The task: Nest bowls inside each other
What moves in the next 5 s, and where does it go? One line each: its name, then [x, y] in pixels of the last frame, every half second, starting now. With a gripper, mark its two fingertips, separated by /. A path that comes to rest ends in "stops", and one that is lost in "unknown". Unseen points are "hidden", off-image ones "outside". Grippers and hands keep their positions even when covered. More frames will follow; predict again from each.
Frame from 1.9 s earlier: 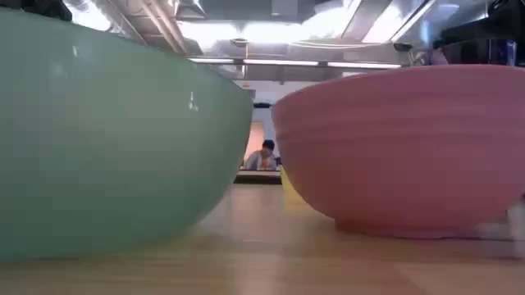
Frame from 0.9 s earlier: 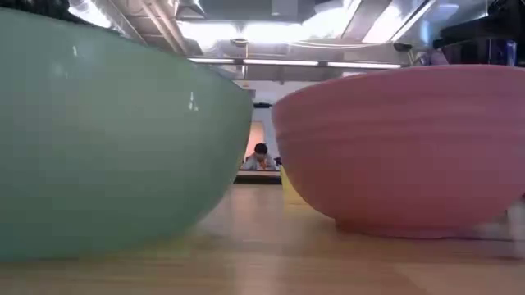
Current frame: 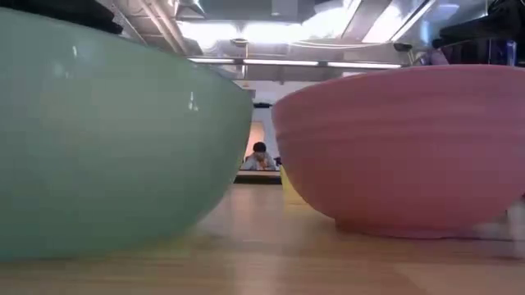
mint green bowl: [78, 135] [78, 135] [78, 135] [78, 135] [78, 135] [74, 98] [138, 81] [146, 103] [154, 126] [161, 134] [168, 139]
blue bowl: hidden hidden hidden hidden hidden hidden [141, 165] [141, 165] [141, 165] [151, 162] [163, 159]
left gripper: [144, 59]/[119, 64] [130, 64]/[98, 65] [130, 88]/[101, 88] [128, 117]/[106, 117] [119, 131]/[111, 131] [123, 111]/[116, 111] [156, 88]/[151, 88] [157, 108]/[152, 108] [157, 127]/[152, 127] [162, 134]/[157, 134] [168, 138]/[163, 138]

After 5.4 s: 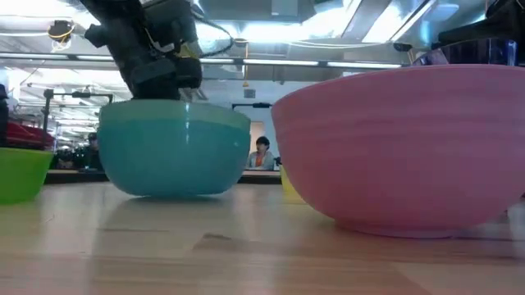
mint green bowl: [174, 143] [196, 151] [206, 155] stops
blue bowl: [173, 157] [196, 161] [206, 163] stops
left gripper: [173, 141]/[168, 141] [198, 138]/[193, 138] [215, 105]/[208, 103] [183, 86]/[177, 82] [159, 91]/[156, 86] [161, 94]/[158, 89] [163, 93]/[161, 88] [167, 91]/[164, 86] stops
right gripper: [431, 43]/[439, 34] [431, 43]/[438, 34] [432, 32]/[441, 19] [445, 30]/[456, 6] [459, 32]/[458, 7] [465, 33]/[461, 15] [452, 12]/[459, 4] outside outside [359, 40]/[363, 24] [360, 83]/[347, 59]

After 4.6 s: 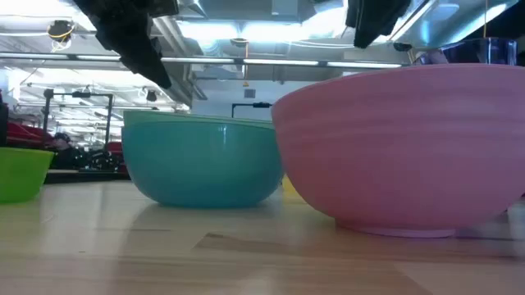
mint green bowl: [206, 155] [206, 155] [206, 155] [206, 155] [206, 155] [206, 155] [206, 155] [206, 155] [207, 154] [214, 152] [221, 149]
pink bowl: [406, 147] [406, 147] [406, 147] [406, 147] [410, 146] [409, 84] [326, 34] [251, 32] [211, 59] [217, 86] [223, 113]
blue bowl: [207, 163] [207, 163] [207, 163] [207, 163] [207, 163] [207, 163] [207, 163] [207, 163] [208, 163] [215, 163] [222, 163]
left gripper: [169, 89]/[167, 84] [169, 89]/[167, 84] [169, 89]/[167, 84] [169, 89]/[167, 84] [156, 99]/[157, 94] [153, 102]/[153, 97] [138, 105]/[140, 100] [129, 102]/[132, 98] [127, 99]/[130, 94] [130, 98]/[133, 93] [132, 96]/[135, 91]
right gripper: [360, 48]/[349, 27] [360, 92]/[346, 67] [383, 119]/[364, 98] [386, 125]/[377, 117] [384, 121]/[379, 117] [383, 74]/[378, 70] [336, 20]/[331, 16] [276, 27]/[274, 25] [234, 59]/[240, 63] [242, 86]/[248, 89] [250, 114]/[256, 115]

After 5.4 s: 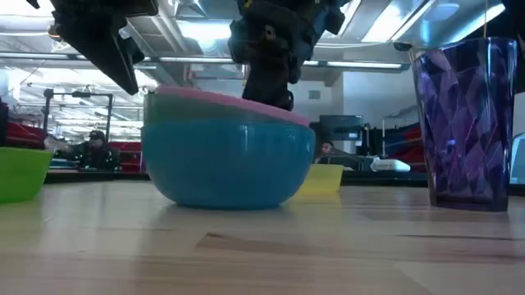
translucent lime green bowl: [8, 175] [8, 175] [8, 175] [9, 174] [13, 174] [17, 174] [27, 174] [42, 159] [94, 90] [164, 40] [205, 61]
left gripper: [135, 95]/[137, 90] [108, 111]/[105, 107] [82, 127]/[73, 123] [57, 144]/[44, 140] [37, 162]/[26, 158] [22, 176]/[15, 172] [32, 176]/[26, 172] [52, 159]/[48, 156] [110, 87]/[106, 85] [165, 40]/[161, 37] [206, 64]/[201, 61]
right gripper: [256, 136]/[262, 136] [254, 106]/[275, 104] [252, 76]/[287, 72] [252, 52]/[298, 47] [256, 52]/[301, 46] [259, 52]/[304, 46] [259, 50]/[304, 44] [263, 50]/[307, 43] [280, 56]/[322, 45] [289, 56]/[334, 46] [289, 57]/[334, 47]

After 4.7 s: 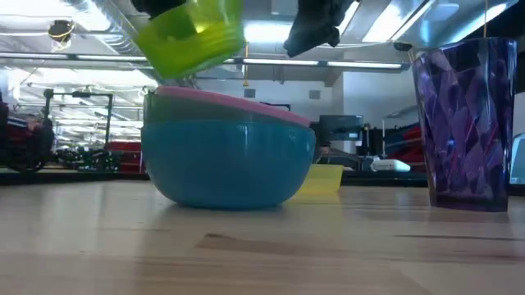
mint green bowl: [226, 147] [226, 147] [212, 146] [212, 146] [212, 146] [212, 146] [208, 145] stops
pink bowl: [228, 134] [226, 134] [208, 134] [208, 134] [209, 134] [209, 134] [205, 133] stops
blue bowl: [228, 163] [228, 163] [212, 163] [212, 163] [212, 163] [212, 163] [208, 163] stops
translucent lime green bowl: [191, 36] [214, 77] [204, 104] [206, 105] [208, 106] [209, 107] [200, 113] [192, 116] [199, 99] [202, 121] hidden
left gripper: [188, 39]/[184, 35] [217, 81]/[212, 79] [207, 105]/[202, 102] [209, 107]/[204, 104] [211, 109]/[206, 106] [213, 111]/[208, 108] [206, 115]/[201, 113] [200, 118]/[195, 115] [205, 100]/[203, 97] [205, 99]/[215, 95] [181, 60]/[188, 56]
right gripper: [290, 57]/[335, 47] [288, 57]/[333, 48] [291, 59]/[336, 49] [291, 64]/[336, 53] [291, 68]/[337, 57] [291, 73]/[337, 61] [289, 73]/[335, 64] [287, 73]/[333, 66] [288, 73]/[333, 66] [289, 79]/[334, 70] [288, 104]/[332, 91]

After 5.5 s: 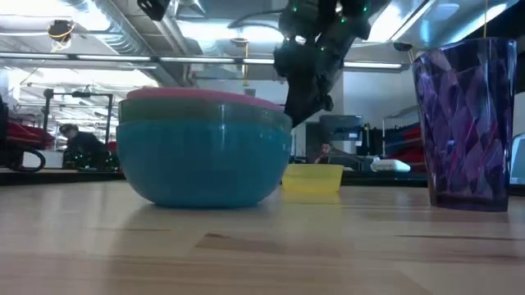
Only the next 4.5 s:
mint green bowl: [204, 145] [204, 145] [204, 145] [204, 145] [204, 145] [204, 145] [204, 145] [204, 145] [210, 145] [217, 146]
pink bowl: [203, 132] [203, 132] [203, 132] [203, 132] [203, 132] [203, 132] [203, 132] [203, 132] [213, 133] [223, 134]
blue bowl: [204, 162] [204, 162] [204, 162] [204, 162] [204, 162] [204, 162] [204, 162] [204, 162] [210, 163] [217, 163]
small yellow bowl: [312, 178] [312, 178] [312, 178] [312, 178] [306, 177] [300, 146] [275, 89] [243, 56] [239, 75] [241, 99]
left gripper: [157, 21]/[162, 17] [156, 14]/[161, 10] [156, 15]/[161, 11] [155, 15]/[160, 11] [152, 20]/[157, 16] [143, 27]/[148, 23] [140, 31]/[145, 27] [141, 34]/[147, 29] stops
right gripper: [287, 129]/[329, 111] [289, 155]/[316, 146] [289, 163]/[311, 152] [288, 173]/[300, 173] [290, 174]/[295, 173] [287, 128]/[292, 131] [265, 60]/[271, 66] [234, 16]/[241, 24] [228, 44]/[241, 50] [229, 79]/[246, 83]

